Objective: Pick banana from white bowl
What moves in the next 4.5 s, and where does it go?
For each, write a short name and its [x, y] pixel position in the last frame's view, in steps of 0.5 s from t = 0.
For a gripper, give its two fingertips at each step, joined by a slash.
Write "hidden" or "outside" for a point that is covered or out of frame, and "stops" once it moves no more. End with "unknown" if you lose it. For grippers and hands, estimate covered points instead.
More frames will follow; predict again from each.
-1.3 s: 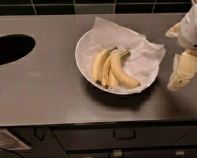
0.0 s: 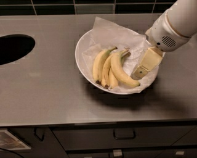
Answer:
yellow banana: [123, 70] [123, 70] [123, 70] [123, 70] [123, 70] [123, 70] [123, 70] [121, 69] [123, 66] [129, 58]
robot gripper: [133, 78]/[146, 36] [127, 78]/[140, 41] [121, 78]/[134, 46] [116, 78]/[129, 50] [114, 80]/[126, 53] [113, 81]/[125, 56] [112, 81]/[124, 60] [113, 81]/[121, 66] [116, 77]/[123, 65] [124, 70]/[130, 57]

